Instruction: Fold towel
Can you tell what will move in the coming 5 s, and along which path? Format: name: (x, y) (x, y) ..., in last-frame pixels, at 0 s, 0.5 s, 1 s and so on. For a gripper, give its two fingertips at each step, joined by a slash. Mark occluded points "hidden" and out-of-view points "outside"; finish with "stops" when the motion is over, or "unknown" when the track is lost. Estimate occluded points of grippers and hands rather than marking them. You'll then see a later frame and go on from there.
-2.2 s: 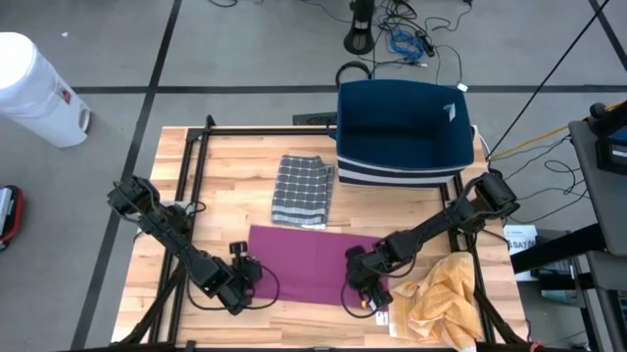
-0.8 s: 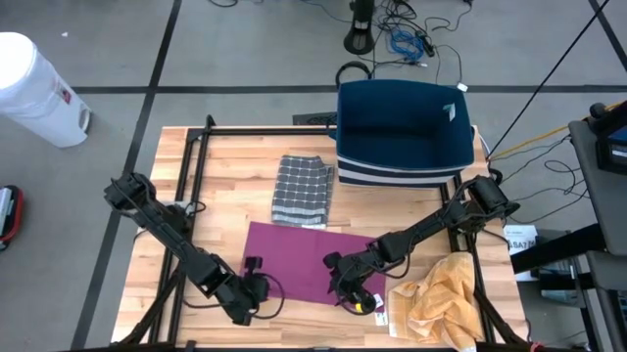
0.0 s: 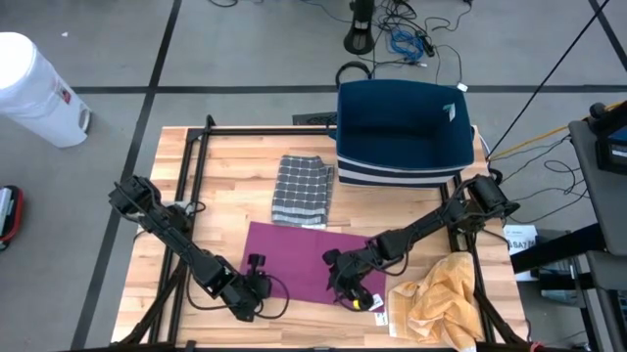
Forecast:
robot's left gripper: (272, 285)/(270, 294) (273, 279)/(272, 288) (273, 280)/(271, 288) (273, 283)/(272, 288) (273, 285)/(272, 290) (273, 285)/(272, 290) (272, 282)/(271, 287) (266, 293)/(264, 298) (268, 289)/(265, 299) (262, 295)/(258, 309) (264, 281)/(261, 295)

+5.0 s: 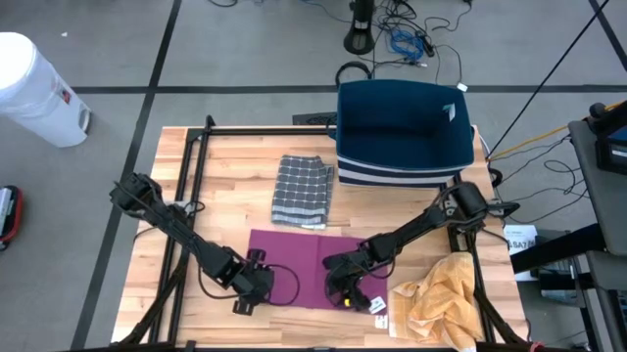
robot's left gripper: (264, 281)/(261, 295) (263, 254)/(263, 267) (258, 247)/(259, 261) (263, 246)/(264, 259) (267, 246)/(268, 259) stops
robot's right gripper: (336, 306)/(330, 297) (333, 299)/(327, 289) (339, 296)/(333, 286) (343, 288)/(338, 278) (362, 275)/(356, 266) (361, 272)/(353, 265) (359, 272)/(350, 265) (358, 275)/(349, 269) (354, 274)/(352, 273) (351, 270)/(351, 270) (349, 269)/(349, 269)

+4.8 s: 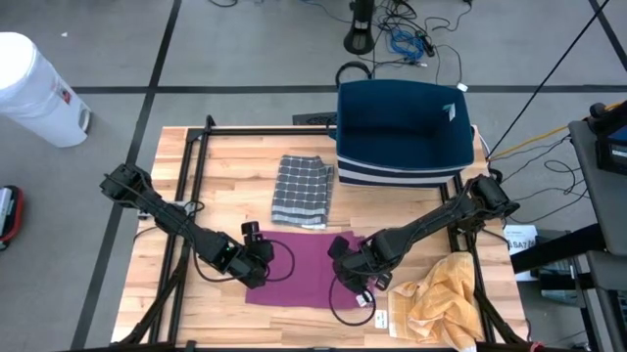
purple towel: (312, 270) (312, 269) (313, 268) (312, 266) (303, 264) (295, 262) (290, 264) (286, 265) stops
robot's left gripper: (271, 245)/(272, 258) (271, 245)/(272, 259) (271, 246)/(273, 259) (267, 247)/(268, 260) (271, 246)/(272, 260) (256, 237)/(259, 249) (253, 245)/(257, 258) stops
robot's right gripper: (350, 269)/(350, 269) (352, 266)/(352, 266) (348, 262)/(348, 262) (335, 259)/(335, 259) (316, 253)/(316, 253) (296, 245)/(296, 245) (285, 248)/(285, 248) (283, 254)/(281, 252) (287, 263)/(279, 250) (286, 278)/(278, 268) (284, 285)/(277, 274)

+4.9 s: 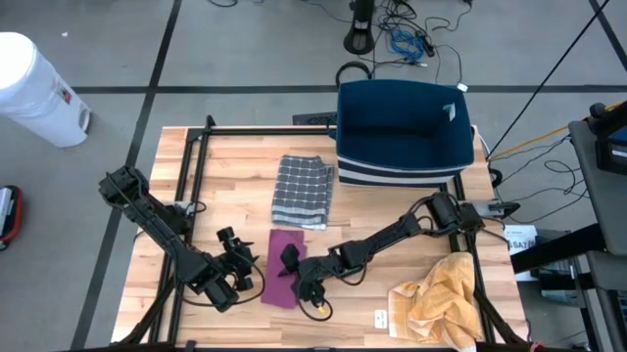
robot's right gripper: (286, 286)/(278, 276) (275, 289)/(270, 278) (289, 286)/(281, 274) (293, 269)/(286, 255) (285, 253)/(280, 241) (286, 246)/(285, 246) (275, 242)/(275, 241) (287, 234)/(281, 225) (304, 226)/(298, 216) (314, 273)/(306, 263) (300, 282)/(291, 272)

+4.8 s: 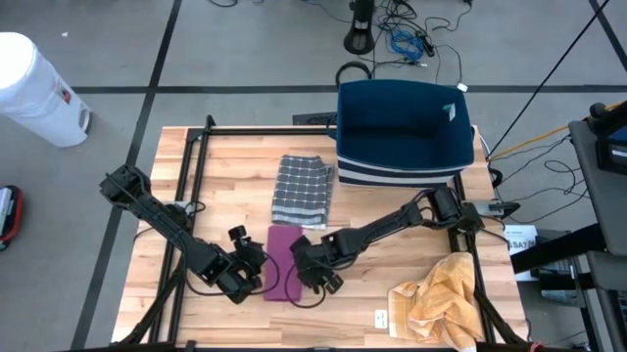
purple towel: (284, 263) (281, 265) (287, 264) (310, 262) (319, 260) (316, 260) (307, 261) stops
robot's right gripper: (309, 280)/(300, 271) (296, 277)/(288, 267) (296, 275)/(291, 264) (333, 269)/(328, 258) (332, 263)/(327, 252) (307, 271)/(300, 259) (302, 265)/(296, 254) (305, 252)/(300, 241) (306, 239)/(302, 228) (305, 236)/(303, 232) (304, 234)/(304, 234)

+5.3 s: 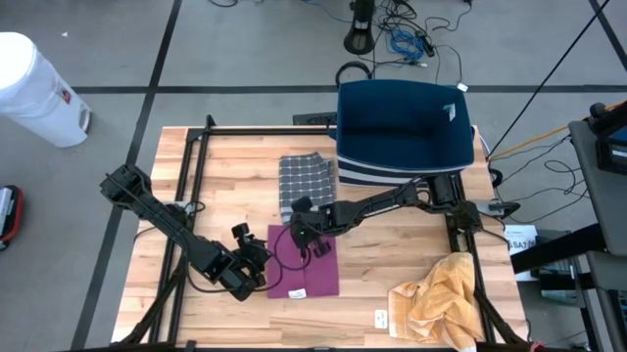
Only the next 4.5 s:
robot's left gripper: (268, 242)/(271, 255) (271, 242)/(275, 255) (272, 244)/(276, 257) (275, 250)/(279, 263) (278, 249)/(282, 261) (281, 239)/(284, 251) (288, 253)/(290, 266) (294, 274)/(293, 288) stops
robot's right gripper: (300, 229)/(300, 229) (302, 227)/(302, 227) (308, 233)/(304, 223) (304, 258)/(299, 247) (309, 283)/(303, 273) (309, 286)/(303, 275) (333, 300)/(326, 289) (341, 315)/(333, 302) (339, 309)/(332, 298) (336, 287)/(336, 287)

